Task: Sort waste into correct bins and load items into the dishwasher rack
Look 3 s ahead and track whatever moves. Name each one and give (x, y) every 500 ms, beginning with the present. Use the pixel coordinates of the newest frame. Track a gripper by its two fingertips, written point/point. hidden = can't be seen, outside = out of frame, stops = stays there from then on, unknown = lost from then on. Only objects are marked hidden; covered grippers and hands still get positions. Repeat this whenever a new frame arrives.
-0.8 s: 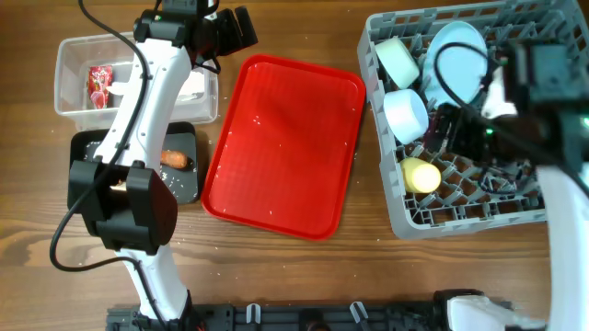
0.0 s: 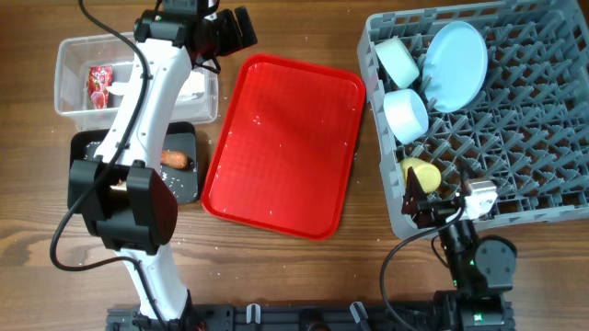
robot's left gripper: (211, 49)/(252, 33) (211, 49)/(252, 33) (181, 22)/(233, 18) (142, 169)/(191, 167) (146, 177)/(193, 174) stops

